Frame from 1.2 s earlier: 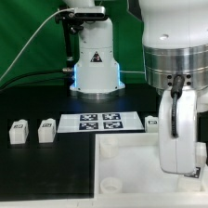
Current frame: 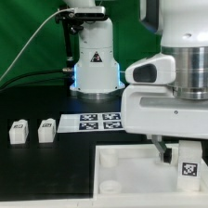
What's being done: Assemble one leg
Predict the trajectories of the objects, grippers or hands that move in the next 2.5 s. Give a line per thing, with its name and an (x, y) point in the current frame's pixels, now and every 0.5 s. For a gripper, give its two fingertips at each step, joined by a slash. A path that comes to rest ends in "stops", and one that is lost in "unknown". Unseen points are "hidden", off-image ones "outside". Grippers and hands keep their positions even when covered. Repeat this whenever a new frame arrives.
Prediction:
white table leg with marker: (189, 166) (191, 166) (189, 167) (189, 168) (189, 169) (185, 170)
robot gripper: (167, 162)/(206, 162) (175, 165)/(206, 166) (173, 164)/(202, 172) (178, 161)/(196, 176) (184, 160)/(189, 177) (181, 164)/(184, 183)

